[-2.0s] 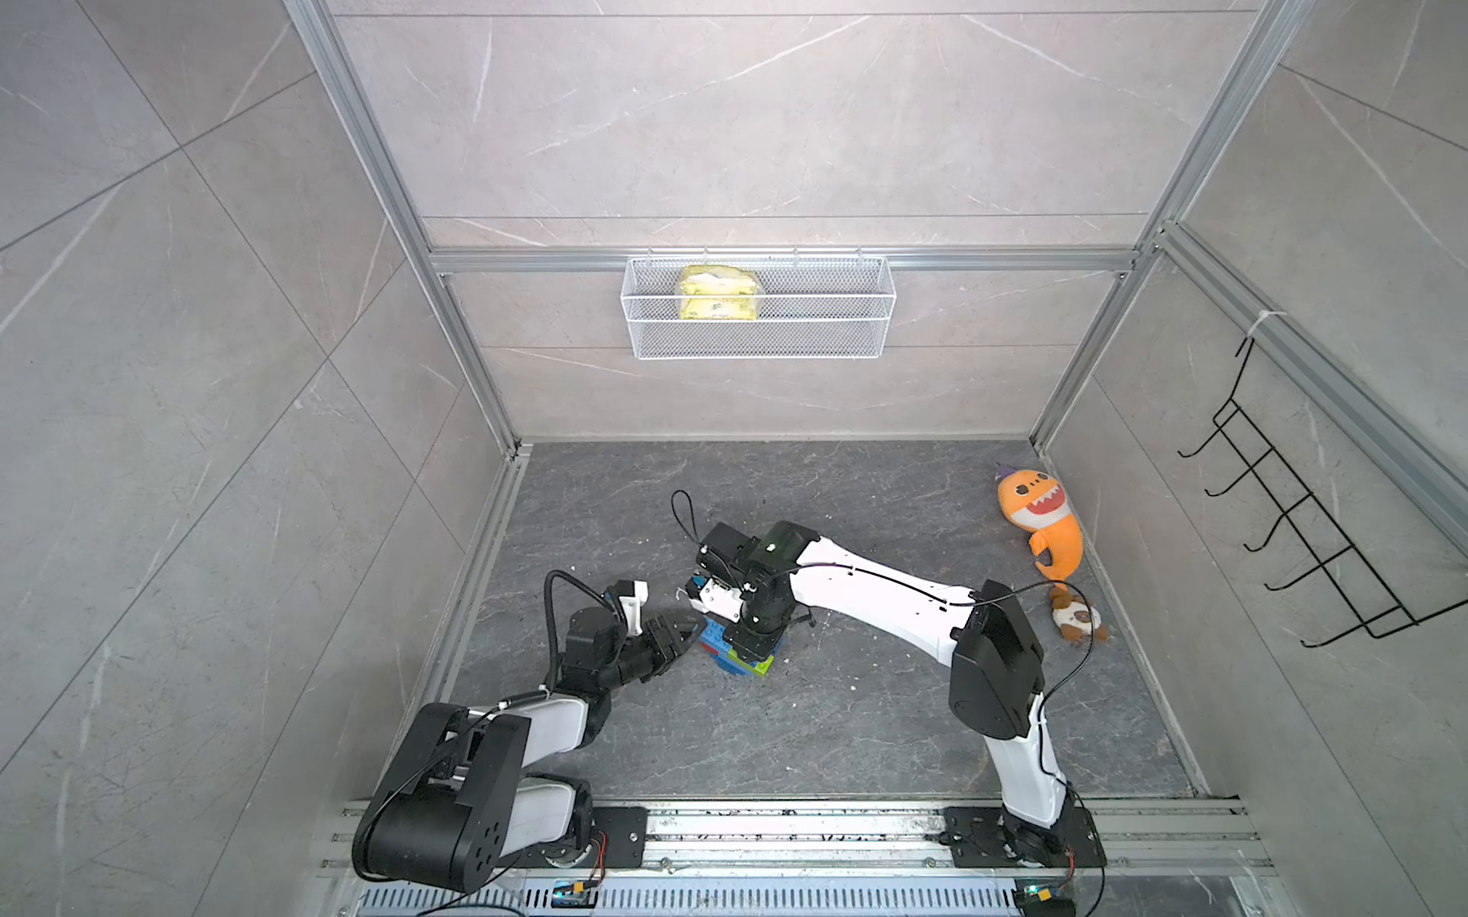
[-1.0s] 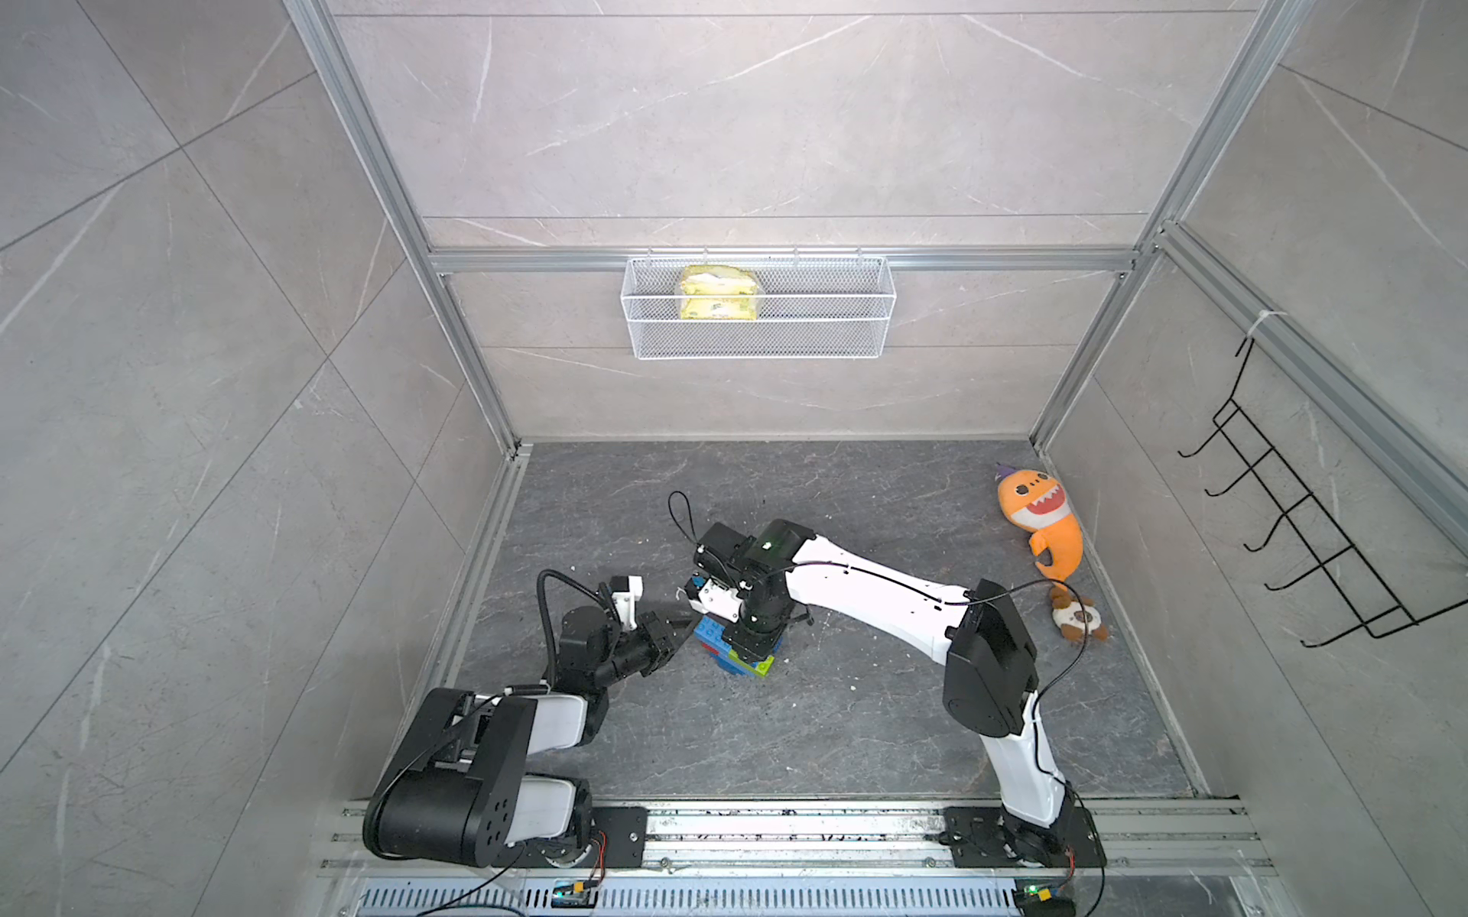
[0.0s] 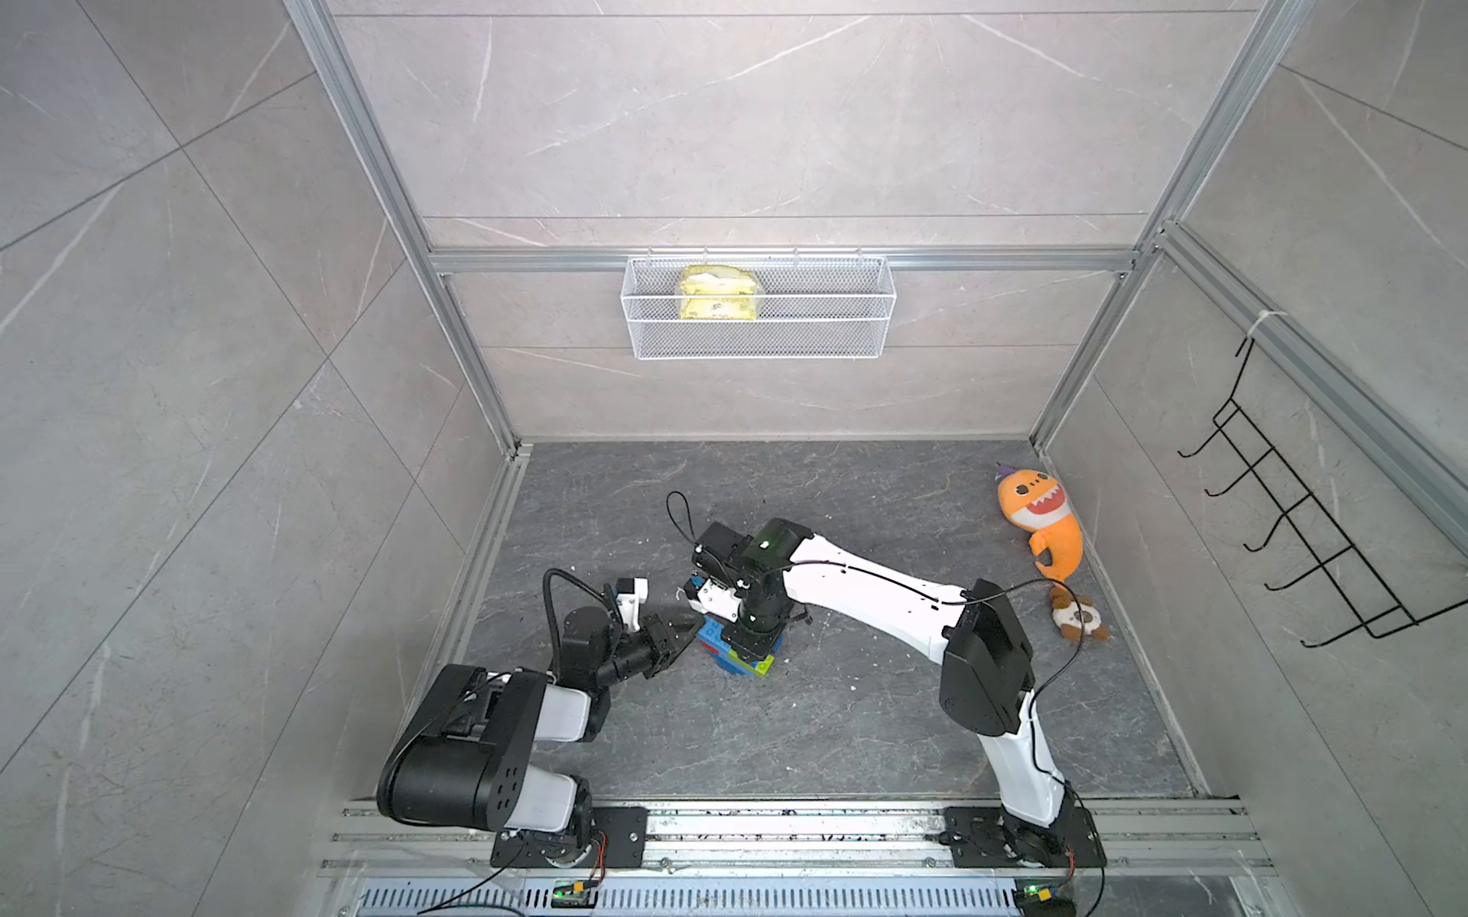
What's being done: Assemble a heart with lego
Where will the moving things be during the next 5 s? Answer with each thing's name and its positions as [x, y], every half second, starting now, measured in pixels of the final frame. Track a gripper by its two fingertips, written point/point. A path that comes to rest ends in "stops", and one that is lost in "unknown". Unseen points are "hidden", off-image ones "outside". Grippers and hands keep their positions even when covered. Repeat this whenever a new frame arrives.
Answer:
robot's right gripper: [747, 658]/[757, 642] [748, 658]/[758, 641] [741, 661]/[758, 636] [782, 610]/[806, 595] [778, 628]/[799, 611] [772, 644]/[791, 625] [766, 651]/[784, 632] [763, 646]/[777, 632] [770, 639]/[781, 628] [752, 595]/[762, 582] [711, 631]/[718, 615]

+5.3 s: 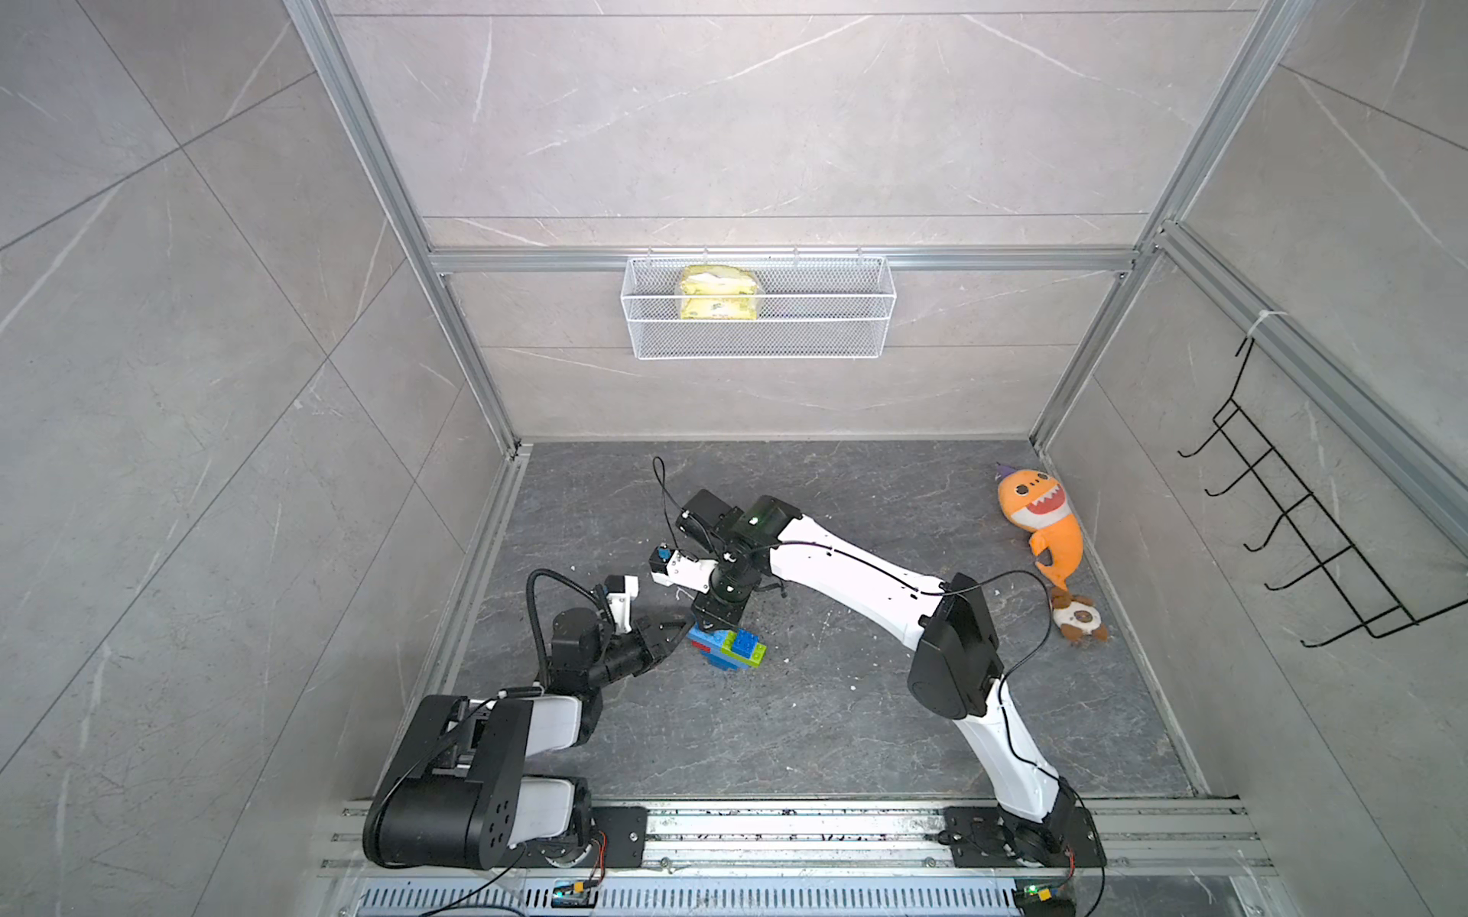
small blue lego brick: [707, 626] [704, 630] [700, 630] [697, 630] hidden hidden hidden [826, 635] hidden hidden hidden
robot's right gripper: [706, 628]/[713, 612] [706, 635]/[713, 619] [701, 633]/[708, 617] [700, 633]/[707, 617] [710, 647]/[717, 632] [699, 593]/[708, 578] [811, 615]/[826, 605] [798, 621]/[826, 610] [756, 643]/[780, 649] [742, 636]/[762, 646] [741, 638]/[756, 645]

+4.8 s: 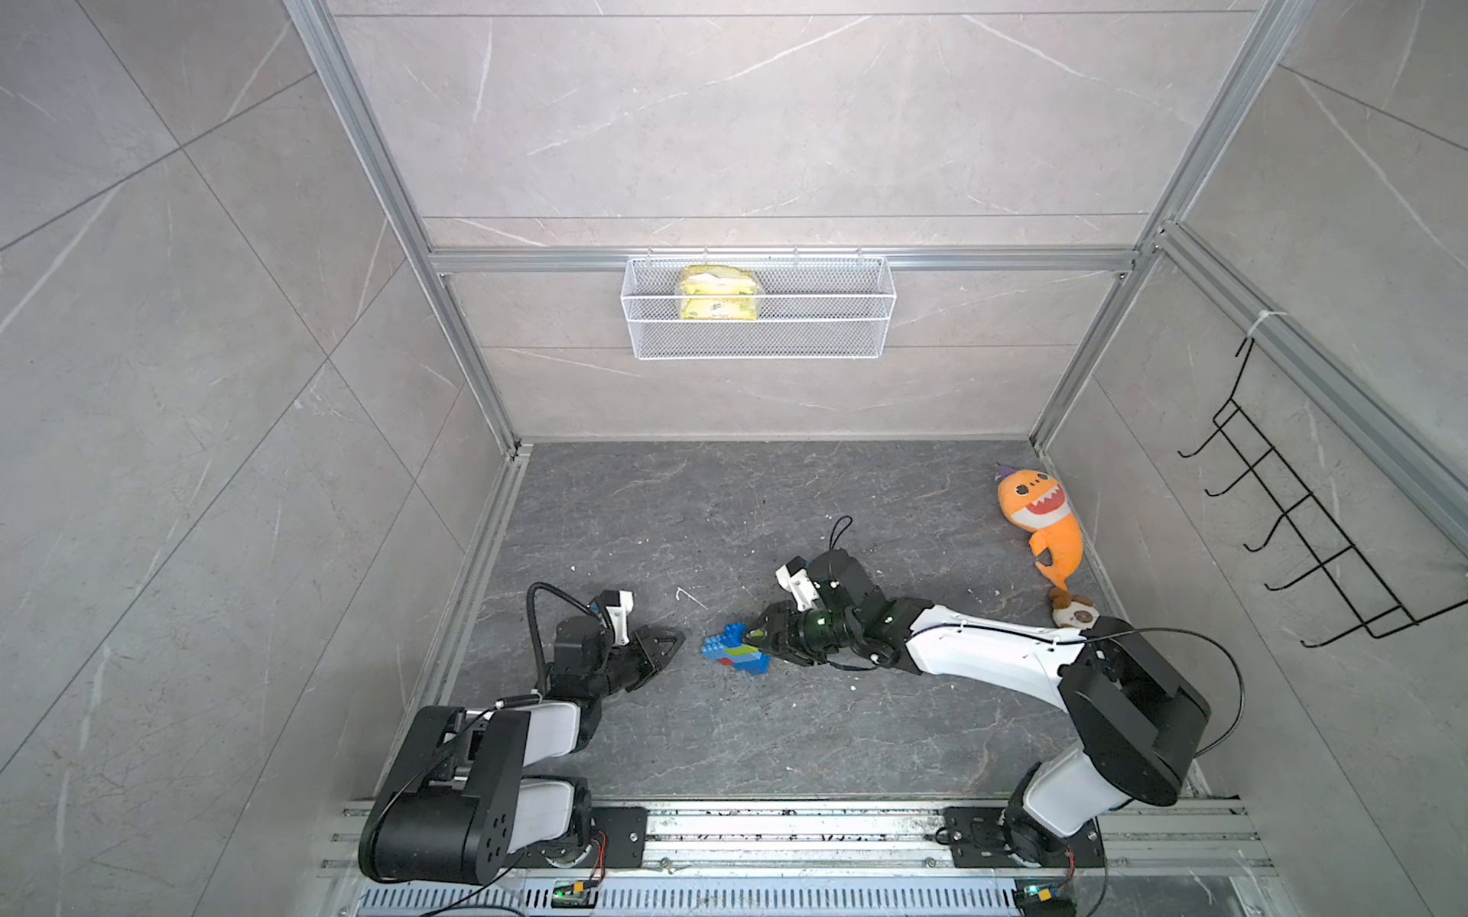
multicolored lego assembly: [736, 649] [734, 646] [733, 624] [733, 611] [738, 613] stops
robot's left gripper: [681, 639]/[683, 637] [680, 641]/[683, 639] [679, 640]/[683, 636] [681, 629]/[688, 617] [687, 619]/[691, 603] [705, 613]/[709, 599] [710, 611]/[713, 601] stops
robot's right gripper: [741, 638]/[760, 647] [741, 637]/[752, 642] [754, 626]/[760, 632] [758, 603]/[759, 609] [771, 609]/[772, 614] [772, 610]/[772, 615] [773, 609]/[774, 614] [774, 608]/[774, 617] [781, 610]/[781, 616] stops

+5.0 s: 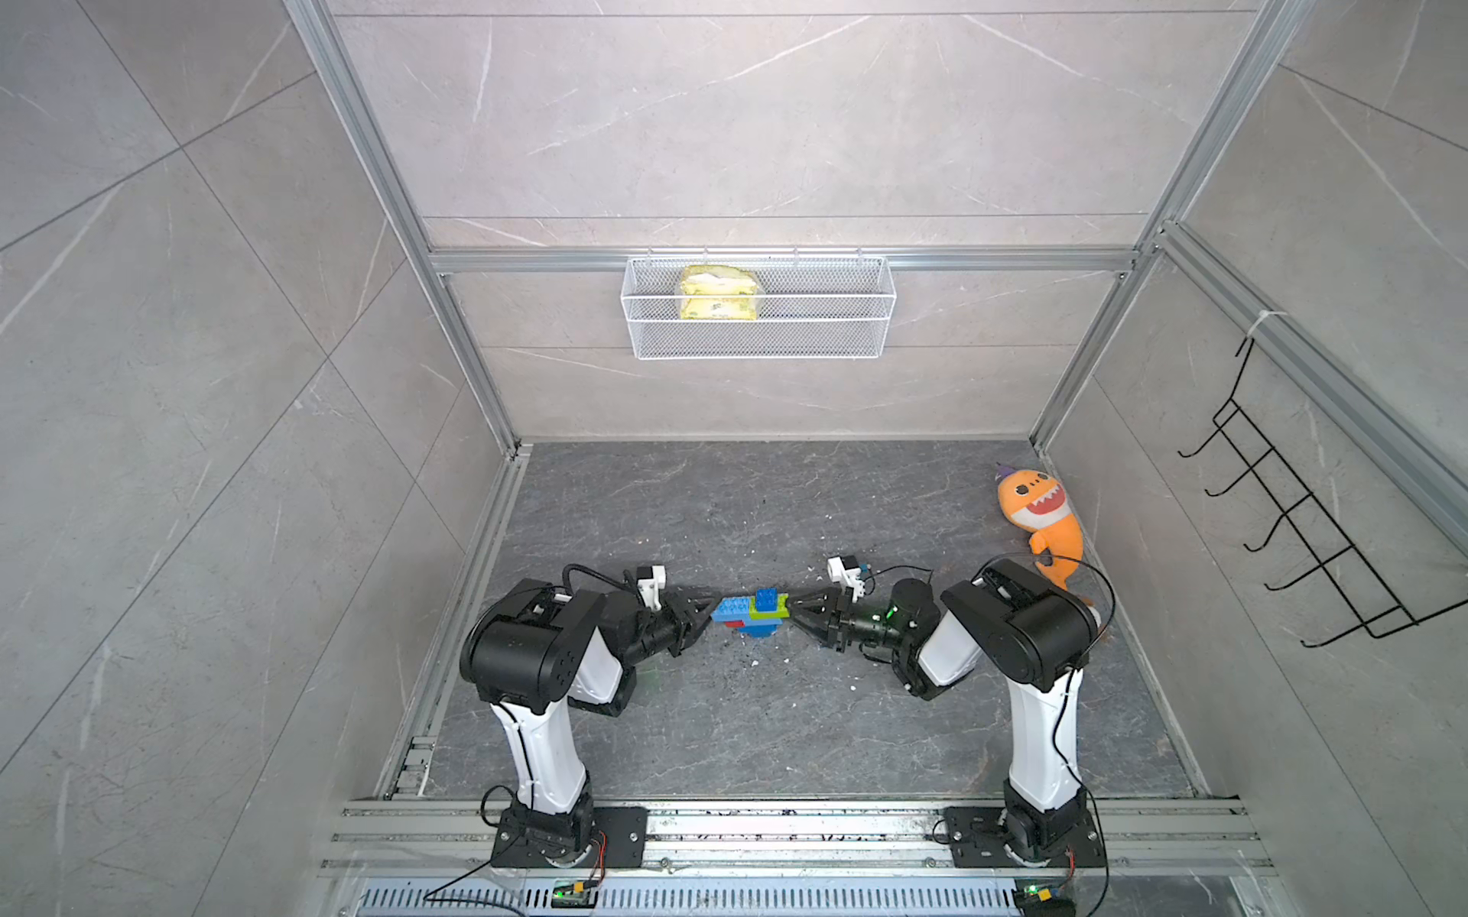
robot's right gripper: [786, 604]/[786, 615] [792, 599]/[793, 613] [807, 594]/[810, 609] [839, 598]/[859, 600] [824, 651]/[848, 643] [822, 642]/[846, 633] [821, 644]/[846, 635] [821, 643]/[845, 635] stops

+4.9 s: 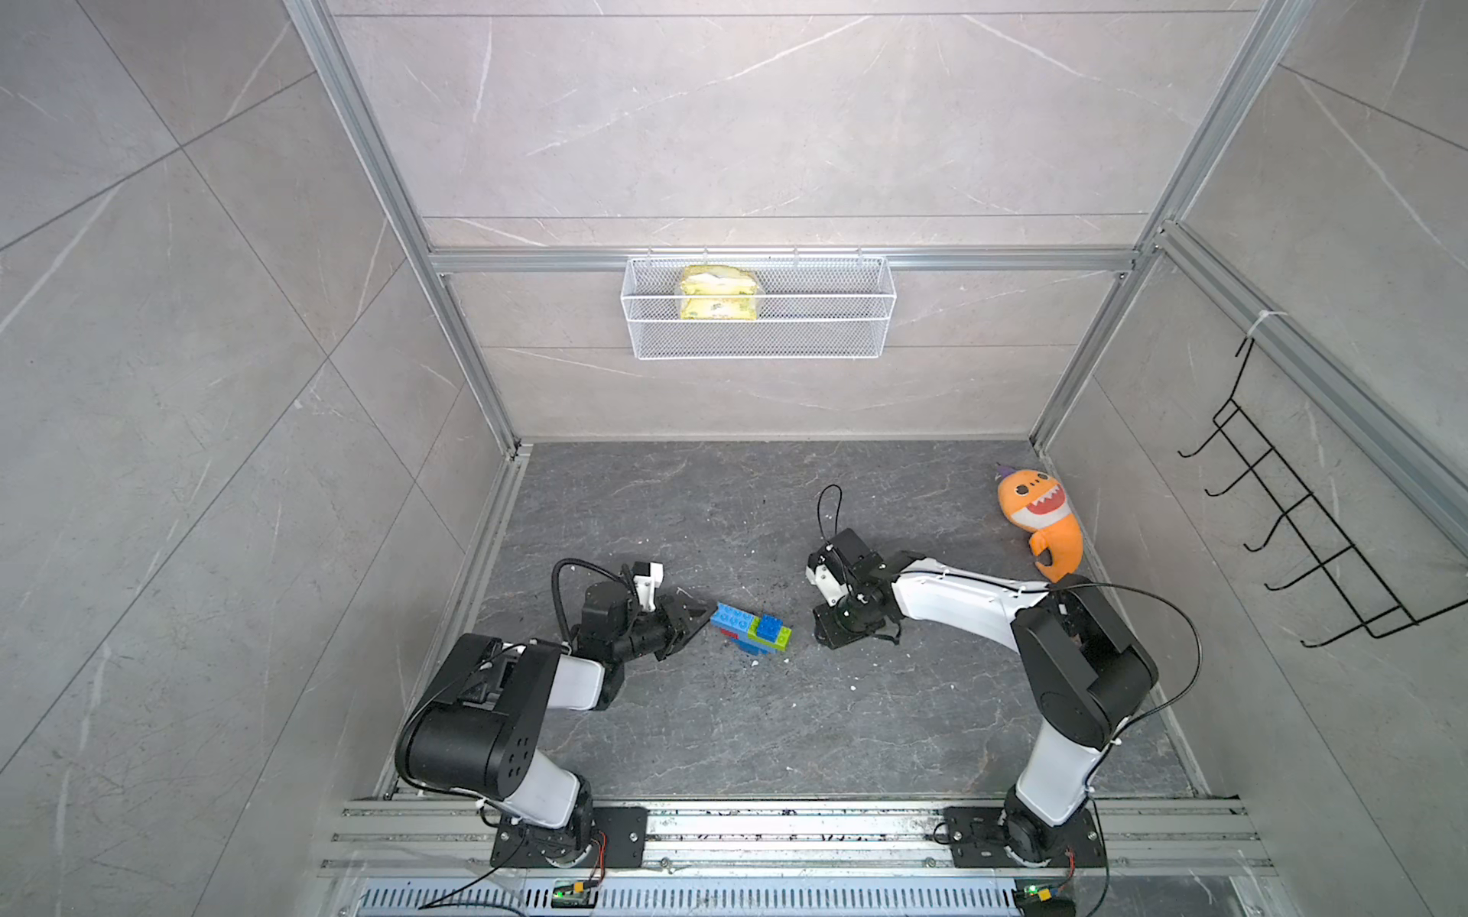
small blue lego brick: hidden hidden [759, 575] [729, 598] [724, 610] [727, 614] [727, 616] [729, 610] stops
robot's right gripper: [820, 638]/[835, 632] [817, 623]/[832, 617] [759, 583]/[771, 571] [723, 603]/[732, 588] [730, 616]/[739, 600] [731, 619]/[740, 603] [731, 619]/[740, 603] [733, 618]/[742, 602] stops

